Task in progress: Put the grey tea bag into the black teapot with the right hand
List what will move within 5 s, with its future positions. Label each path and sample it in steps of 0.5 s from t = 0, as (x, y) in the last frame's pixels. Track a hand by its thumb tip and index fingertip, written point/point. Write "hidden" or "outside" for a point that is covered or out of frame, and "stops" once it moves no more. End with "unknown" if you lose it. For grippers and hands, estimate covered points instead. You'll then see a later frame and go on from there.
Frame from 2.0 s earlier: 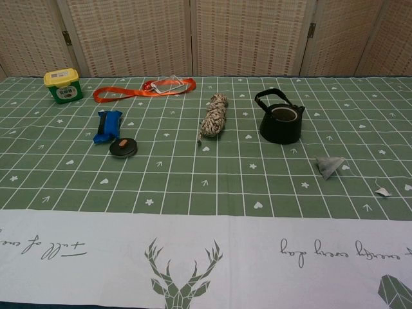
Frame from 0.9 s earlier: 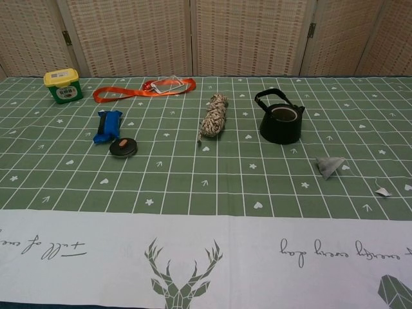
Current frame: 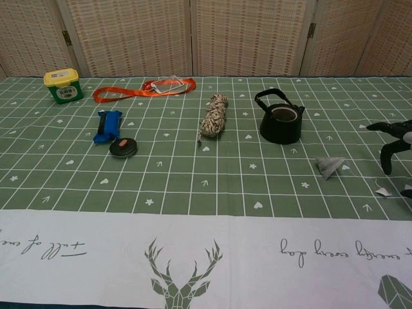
grey pyramid tea bag: (329, 166) (329, 166) (329, 166) (329, 166) (329, 166) (329, 166) (329, 166) (325, 165) (333, 122) (299, 91) (307, 89)
right robot hand: (401, 193)/(388, 173) (395, 200)/(386, 184) (387, 197)/(381, 184) (383, 193)/(379, 186) (381, 190)/(379, 186) (382, 190)/(381, 185) (380, 179)/(381, 174) (370, 117)/(372, 111) (361, 35)/(366, 30) (333, 1)/(335, 0) (320, 23)/(323, 17)

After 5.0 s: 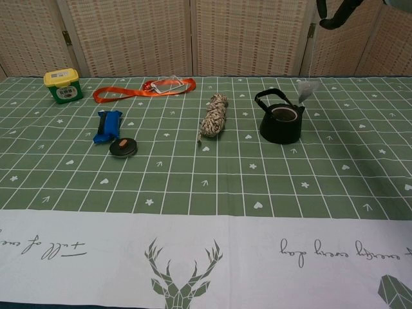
grey pyramid tea bag: (307, 89) (302, 99) (285, 102) (276, 102) (279, 107) (281, 109) (286, 116) (284, 118) stops
right robot hand: (320, 23)/(323, 17) (308, 30)/(310, 24) (294, 35)/(297, 29) (295, 44)/(298, 39) (314, 51)/(316, 46) (331, 81)/(333, 75) (347, 104)/(349, 98) (353, 121)/(341, 107) (363, 131)/(329, 100) (376, 121)/(342, 80) (411, 80)/(400, 36)

